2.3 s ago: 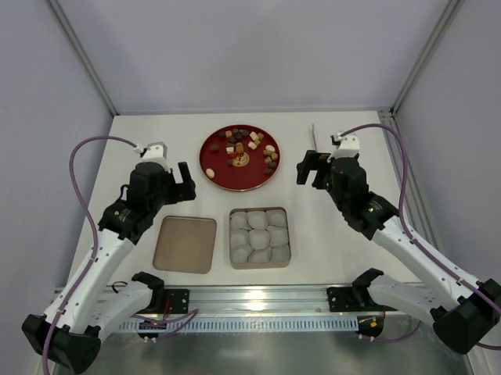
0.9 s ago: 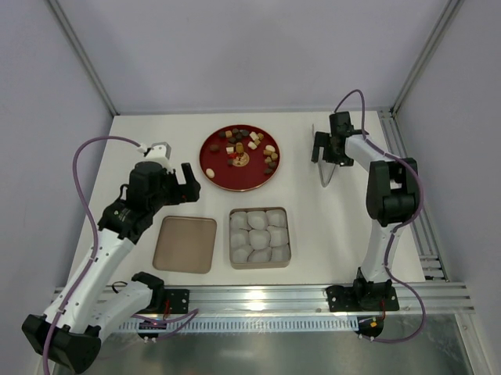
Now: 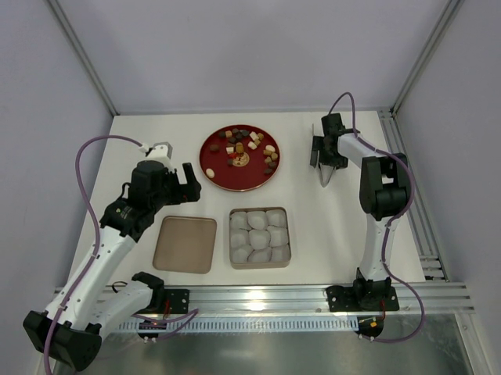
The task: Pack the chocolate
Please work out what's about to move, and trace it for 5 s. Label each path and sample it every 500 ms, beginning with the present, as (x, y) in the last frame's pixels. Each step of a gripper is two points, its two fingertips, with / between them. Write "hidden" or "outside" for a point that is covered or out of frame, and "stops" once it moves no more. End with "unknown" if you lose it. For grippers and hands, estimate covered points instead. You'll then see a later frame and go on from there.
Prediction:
metal tongs: (326, 155) (325, 155) (321, 144) (303, 143) (281, 148) (262, 153) (261, 152) (261, 153) (262, 154) (266, 158) (272, 181)
cream chocolate piece: (252, 145) (252, 145) (252, 145) (252, 145) (252, 145) (252, 145) (252, 145) (252, 145) (253, 145) (255, 147) (255, 168)
robot's right gripper: (316, 167)/(336, 169) (319, 168)/(330, 169) (319, 151)/(332, 151) (307, 152)/(319, 151) (272, 155)/(283, 152) (263, 162)/(272, 159) (260, 161)/(269, 158) (261, 163)/(268, 160) (261, 162)/(268, 160) (267, 165)/(273, 163) (277, 186)/(283, 184)

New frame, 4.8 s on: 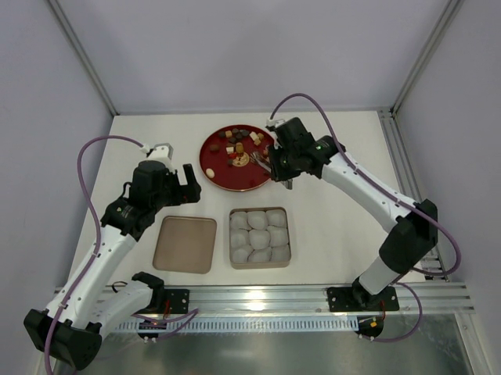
metal tongs: (272, 170) (272, 209) (267, 226) (264, 228) (264, 225) (266, 190) (261, 166) (257, 148) (254, 153) stops
cream chocolate piece: (257, 156) (250, 196) (242, 214) (239, 219) (236, 223) stops
robot's right gripper: (273, 178)/(280, 176) (277, 217)/(283, 214) (271, 235)/(277, 231) (269, 236)/(276, 233) (268, 237)/(277, 232) (270, 197)/(279, 193) (261, 159)/(270, 156) (257, 156)/(266, 153) (254, 160)/(263, 158) (253, 161)/(262, 158) (253, 163)/(260, 161)

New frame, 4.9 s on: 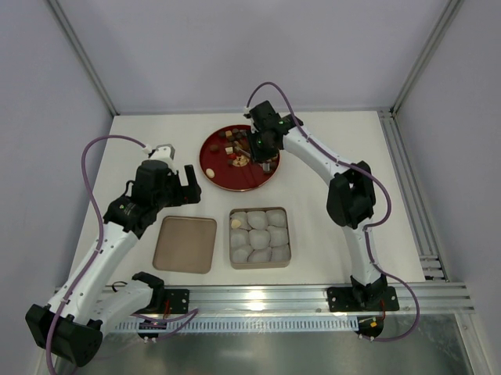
metal tongs: (252, 155) (253, 154) (257, 148) (261, 157) (275, 171) (282, 199) (281, 214) (281, 226) (281, 229) (279, 223) (267, 190)
round caramel chocolate: (239, 146) (240, 145) (244, 138) (249, 147) (258, 158) (258, 183) (258, 200) (259, 215) (260, 218) (256, 224) (256, 224)
robot's right gripper: (253, 163)/(260, 161) (253, 163)/(260, 161) (257, 155)/(264, 153) (262, 164)/(269, 162) (277, 177)/(284, 175) (287, 208)/(294, 204) (291, 237)/(298, 233) (284, 235)/(291, 231) (283, 237)/(292, 233) (284, 237)/(293, 233) (267, 186)/(278, 182)

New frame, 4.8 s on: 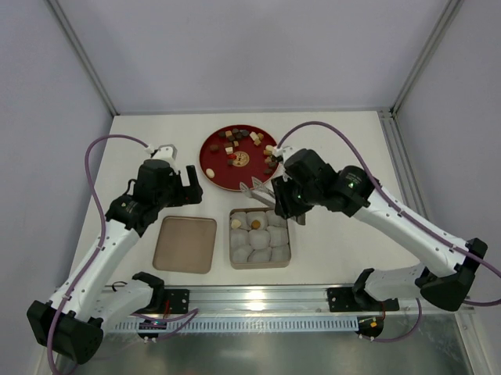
metal tongs: (273, 201) (251, 166) (244, 162) (242, 166) (241, 163) (241, 165) (243, 162) (267, 175) (294, 202) (296, 223) (297, 229)
dark square chocolate: (230, 162) (230, 162) (230, 162) (230, 162) (230, 162) (231, 161) (233, 155) (252, 162) (274, 185) (276, 206) (278, 213)
robot's right gripper: (277, 210)/(287, 205) (250, 167)/(260, 163) (245, 170)/(254, 167) (242, 176)/(250, 173) (240, 170)/(247, 168) (241, 173)/(247, 170) (243, 170)/(249, 168) (264, 173)/(270, 171) (298, 211)/(304, 209) (299, 232)/(306, 229) (300, 237)/(307, 234)

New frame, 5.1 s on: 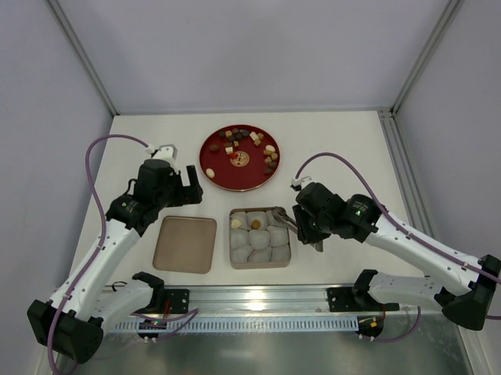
metal tongs: (297, 230) (296, 230) (282, 204) (254, 159) (243, 151) (242, 156) (243, 157) (244, 153) (250, 154) (264, 177) (273, 215)
white square chocolate: (229, 150) (229, 150) (229, 150) (229, 150) (229, 150) (230, 150) (231, 148) (233, 145) (237, 144) (245, 163) (248, 200)
robot's right gripper: (300, 237)/(307, 234) (298, 237)/(307, 233) (286, 212)/(295, 208) (250, 159)/(259, 156) (242, 158)/(252, 155) (241, 162)/(250, 159) (242, 164)/(249, 161) (244, 160)/(250, 158) (248, 156)/(255, 154) (268, 179)/(275, 176) (279, 225)/(285, 221)

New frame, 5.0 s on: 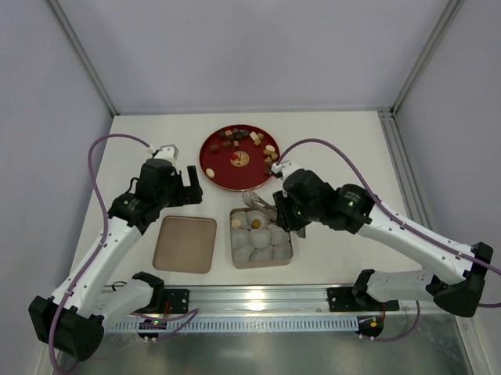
metal tongs: (273, 213) (268, 235) (264, 245) (264, 242) (269, 204) (267, 149) (266, 146) (266, 148) (266, 149) (267, 147) (271, 158)
white square chocolate: (249, 198) (243, 221) (240, 234) (243, 236) stops
robot's right gripper: (278, 222)/(285, 218) (274, 251)/(280, 246) (268, 254)/(276, 249) (267, 255)/(277, 248) (273, 214)/(284, 209) (270, 155)/(278, 152) (267, 153)/(275, 151) (266, 159)/(274, 156) (266, 158)/(274, 156) (268, 152)/(276, 150) (272, 166)/(279, 164)

